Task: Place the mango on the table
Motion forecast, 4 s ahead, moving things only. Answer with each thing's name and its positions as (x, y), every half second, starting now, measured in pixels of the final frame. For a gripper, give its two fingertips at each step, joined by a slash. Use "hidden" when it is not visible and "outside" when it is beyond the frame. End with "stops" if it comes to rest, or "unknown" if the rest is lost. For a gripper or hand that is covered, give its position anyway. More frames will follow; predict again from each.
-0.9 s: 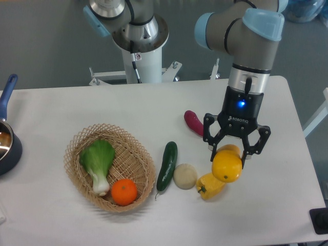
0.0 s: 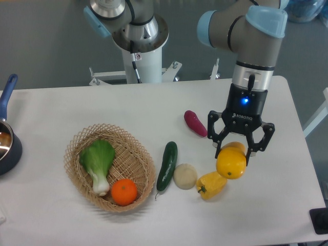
yellow mango: (232, 161) (232, 153) (239, 142) (244, 132) (242, 126) stops
gripper: (238, 163)/(224, 160) (235, 158)/(224, 153) (246, 145)/(237, 139) (253, 133)/(246, 127) (250, 127)/(243, 121) (250, 129)/(238, 117) (277, 130)/(255, 114) (325, 121)/(293, 108) outside/(304, 78)

